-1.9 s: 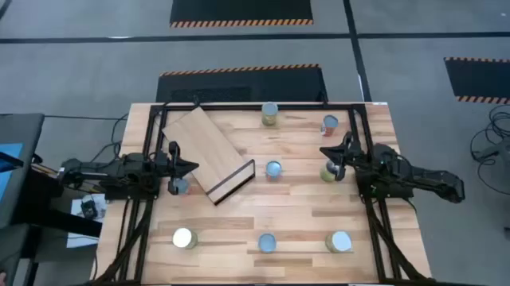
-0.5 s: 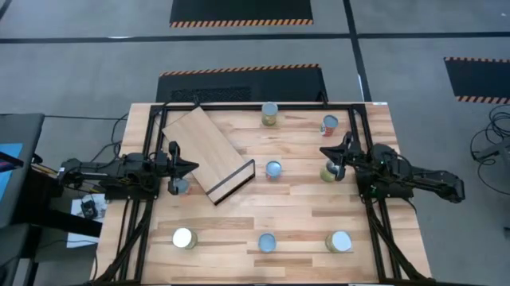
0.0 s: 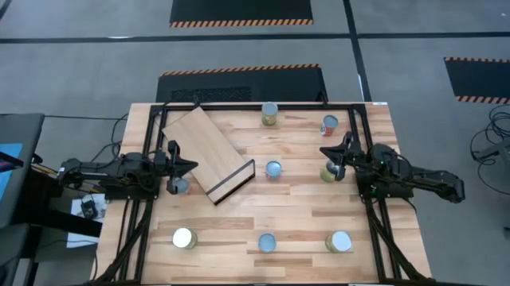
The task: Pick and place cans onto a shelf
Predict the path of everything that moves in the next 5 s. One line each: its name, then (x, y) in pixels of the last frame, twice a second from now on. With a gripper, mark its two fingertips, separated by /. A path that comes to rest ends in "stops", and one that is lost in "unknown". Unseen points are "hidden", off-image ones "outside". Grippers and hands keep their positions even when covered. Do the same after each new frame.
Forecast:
robot's left gripper: (198, 165)/(198, 165) (195, 169)/(195, 169) (194, 163)/(194, 163) (179, 177)/(179, 177) (179, 184)/(181, 189) (180, 184)/(183, 190) (181, 186)/(182, 192) (182, 187)/(183, 193) (182, 184)/(183, 190) (182, 185)/(183, 187) (180, 179)/(180, 179)

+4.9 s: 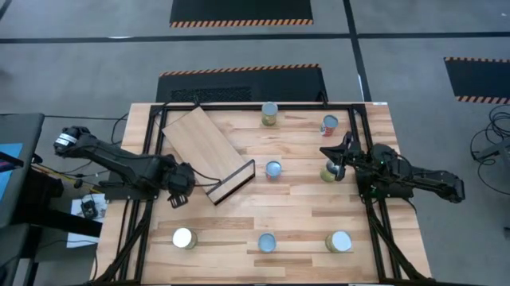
robot's left gripper: (181, 182)/(181, 183) (184, 144)/(184, 144) (199, 122)/(199, 122) (204, 118)/(204, 118) (202, 118)/(202, 118) (203, 121)/(203, 121) (202, 119)/(205, 121) (203, 111)/(206, 114) (215, 121)/(215, 121) (210, 139)/(211, 139) (209, 136)/(209, 136)

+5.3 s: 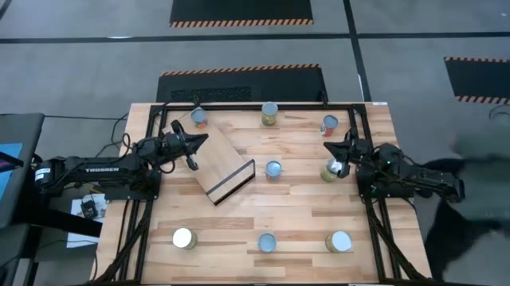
can with green label: (269, 114) (269, 114) (269, 114) (269, 114) (269, 114) (269, 114) (270, 114) (264, 121) (247, 138) (237, 147) (231, 149)
robot's right gripper: (324, 143)/(324, 141) (330, 127)/(331, 127) (298, 114)/(298, 113) (275, 110)/(276, 107) (270, 118)/(271, 110) (270, 116)/(270, 110) (271, 116)/(271, 113) (271, 116)/(271, 116) (252, 129)/(252, 129) (236, 156)/(236, 155) (235, 153)/(234, 152)

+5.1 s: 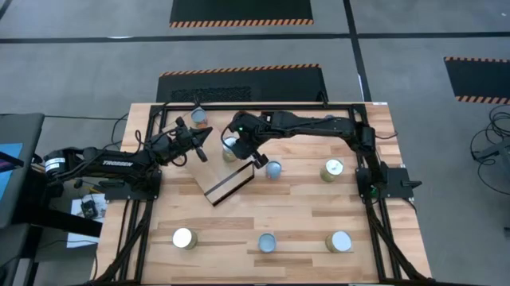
can with green label: (230, 149) (235, 159) stops
robot's right gripper: (236, 153)/(236, 153) (239, 160)/(239, 160) (241, 163)/(240, 162) (241, 164)/(239, 161) (241, 153)/(241, 153) (256, 151)/(256, 151) (293, 139)/(293, 139) (322, 128)/(326, 124) (323, 126)/(328, 121) stops

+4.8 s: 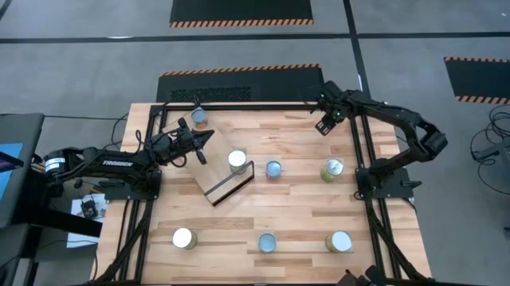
can with red and white label: (329, 126) (327, 124) hidden (245, 122) (237, 129) (228, 139) (227, 146) stops
robot's right gripper: (326, 123)/(332, 117) (324, 124)/(328, 119) (304, 114)/(305, 113) (264, 121)/(264, 121) (240, 134)/(240, 133) (237, 141)/(236, 141) (235, 149)/(234, 148) (232, 151)/(232, 150) stops

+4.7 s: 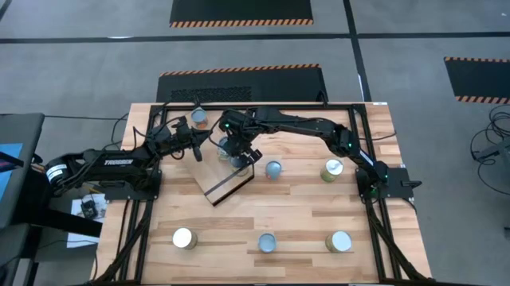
robot's left gripper: (213, 131)/(213, 131) (217, 133)/(217, 134) (217, 131)/(220, 137) (216, 137)/(219, 143) (218, 141)/(219, 144) (218, 142)/(218, 142) (217, 141)/(217, 141) (217, 142)/(217, 142) (221, 142)/(221, 142) stops
robot's right gripper: (233, 151)/(231, 149) (231, 151)/(230, 149) (231, 151)/(229, 149) (230, 153)/(228, 151) (229, 153)/(227, 151) (227, 152)/(225, 148) (230, 148)/(228, 145) (249, 125)/(249, 125) (253, 113)/(253, 113) (256, 120)/(256, 119) (257, 122)/(257, 122)

